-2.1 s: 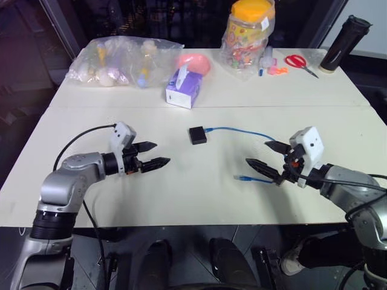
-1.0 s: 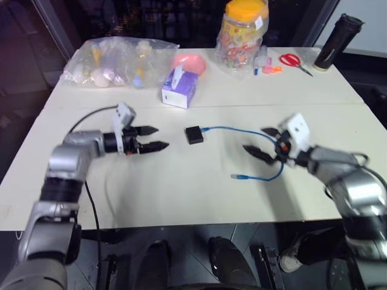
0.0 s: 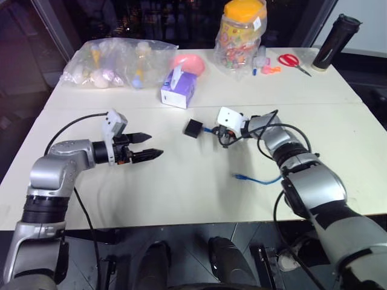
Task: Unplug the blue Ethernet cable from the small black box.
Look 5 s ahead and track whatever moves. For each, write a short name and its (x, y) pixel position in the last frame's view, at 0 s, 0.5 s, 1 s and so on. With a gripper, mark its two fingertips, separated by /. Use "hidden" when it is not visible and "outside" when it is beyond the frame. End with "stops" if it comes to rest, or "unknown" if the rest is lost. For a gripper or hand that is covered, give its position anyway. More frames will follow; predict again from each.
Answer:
small black box: (193, 128) (218, 117) (217, 117) (215, 117) (217, 117) (215, 117) (210, 118) (199, 127) (187, 161) stops
blue Ethernet cable: (256, 156) (264, 155) (263, 155) (261, 155) (263, 155) (261, 155) (257, 157) (252, 168) (253, 196) stops
left gripper: (152, 137)/(163, 152) (194, 96)/(203, 100) (193, 108)/(200, 114) (174, 117)/(182, 128) (162, 119)/(172, 131) (153, 122)/(165, 132) (150, 120)/(163, 130) (158, 116)/(170, 125) (168, 118)/(179, 126) (172, 117)/(183, 125) (173, 118)/(184, 126)
right gripper: (215, 128)/(211, 131) (239, 86)/(238, 91) (247, 94)/(240, 102) (245, 109)/(231, 124) (241, 114)/(230, 128) (251, 113)/(238, 127) (244, 119)/(235, 130) (227, 139)/(225, 145) (217, 163)/(217, 178) (203, 152)/(203, 163) (200, 158)/(200, 162)

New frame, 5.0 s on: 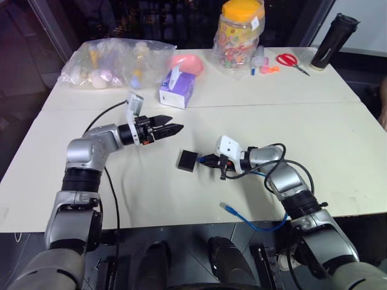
small black box: (187, 161) (204, 112) (203, 108) (205, 110) (211, 99) (216, 105) (216, 104) (214, 105) (216, 111) (222, 118) (220, 131)
blue Ethernet cable: (253, 198) (261, 171) (262, 170) (260, 171) (266, 161) (273, 163) (274, 162) (277, 162) (298, 173) (303, 180) (302, 183)
left gripper: (173, 118)/(184, 126) (185, 109)/(190, 115) (201, 105)/(205, 108) (202, 107)/(205, 109) (206, 97)/(209, 99) (213, 101)/(216, 103) (215, 101)/(219, 102) (214, 101)/(217, 103) (216, 108)/(219, 113) (221, 115)/(224, 121) (216, 125)/(224, 134)
right gripper: (200, 158)/(200, 162) (220, 106)/(219, 111) (220, 100)/(217, 109) (224, 100)/(218, 118) (237, 101)/(234, 98) (228, 96)/(225, 93) (230, 95)/(227, 93) (235, 99)/(233, 97) (260, 117)/(257, 118) (266, 132)/(256, 133) (267, 143)/(246, 141)

